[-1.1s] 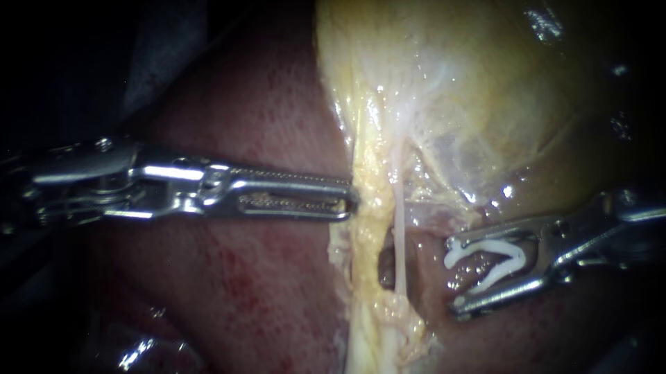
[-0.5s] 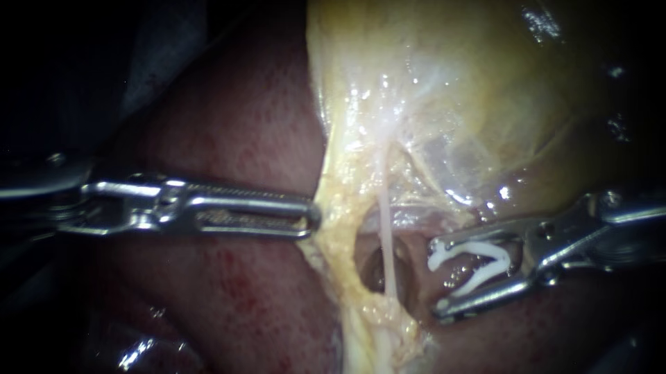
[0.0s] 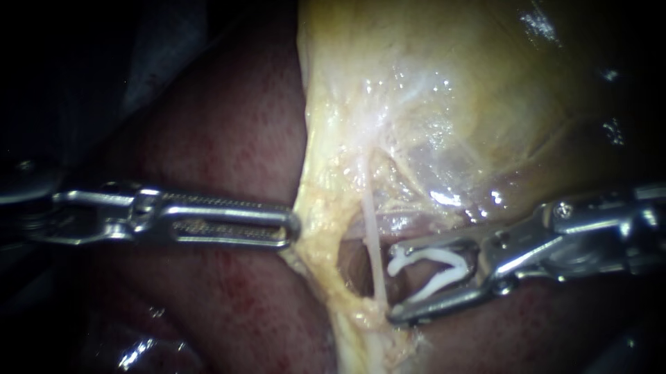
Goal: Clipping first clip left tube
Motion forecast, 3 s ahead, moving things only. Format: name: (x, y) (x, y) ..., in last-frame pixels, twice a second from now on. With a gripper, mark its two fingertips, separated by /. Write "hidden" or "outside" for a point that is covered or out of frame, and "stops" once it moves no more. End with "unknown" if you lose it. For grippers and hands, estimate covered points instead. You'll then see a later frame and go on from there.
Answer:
white surgical clip: (430, 273) (402, 281) (375, 289) (354, 298) (337, 309) (332, 307) (336, 301)
left gripper: (299, 220)/(296, 235) (301, 223)/(298, 238) (304, 226)/(301, 241) (306, 227)/(303, 242) (309, 227)/(305, 242) stops
right gripper: (391, 251)/(391, 318) (366, 258)/(364, 323) (341, 264)/(336, 327) (322, 277)/(315, 336) (306, 294)/(300, 348) (300, 306)/(299, 331) (306, 303)/(307, 320)

